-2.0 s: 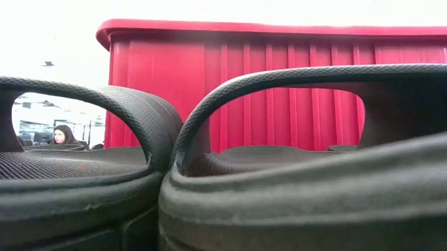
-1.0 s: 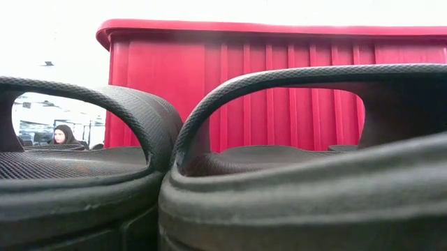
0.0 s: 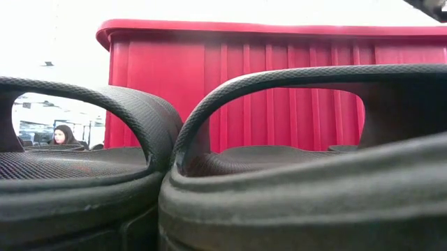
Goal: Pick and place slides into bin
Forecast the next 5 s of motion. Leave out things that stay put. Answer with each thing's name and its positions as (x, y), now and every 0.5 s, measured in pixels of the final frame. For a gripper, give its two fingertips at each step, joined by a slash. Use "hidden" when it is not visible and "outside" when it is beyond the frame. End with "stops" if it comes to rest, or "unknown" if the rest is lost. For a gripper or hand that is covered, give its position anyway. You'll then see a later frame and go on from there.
black slide sandal: (402, 139) (402, 139) (402, 139) (402, 139) (399, 112) hidden hidden hidden hidden hidden hidden
right gripper: outside outside outside (417, 108)/(440, 108) (412, 83)/(431, 83) outside outside outside outside outside outside

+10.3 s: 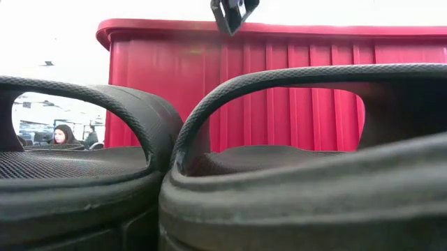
black slide sandal: (307, 164) (307, 164) (307, 164) (320, 146) (333, 129) hidden hidden (173, 1) (160, 2) (189, 8) (214, 24)
left gripper: (257, 1)/(233, 33) (267, 2)/(270, 69) (270, 30)/(267, 78) (276, 38)/(274, 76) (281, 46)/(280, 74) outside outside outside outside outside (217, 16)/(207, 19)

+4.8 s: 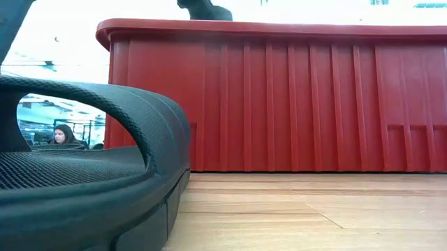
black slide sandal: (210, 17) (218, 31) hidden hidden hidden hidden hidden hidden hidden hidden hidden
left gripper: (213, 6)/(206, 8) (220, 27)/(208, 29) outside outside outside outside outside outside outside outside outside

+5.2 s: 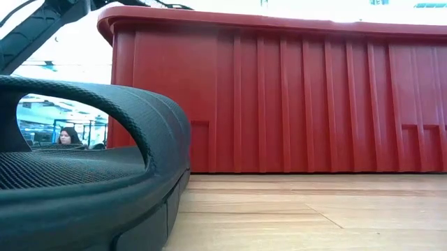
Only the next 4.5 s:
red plastic bin: (282, 93) (282, 93) (282, 93) (281, 93) (279, 93) (277, 95) (273, 98) stops

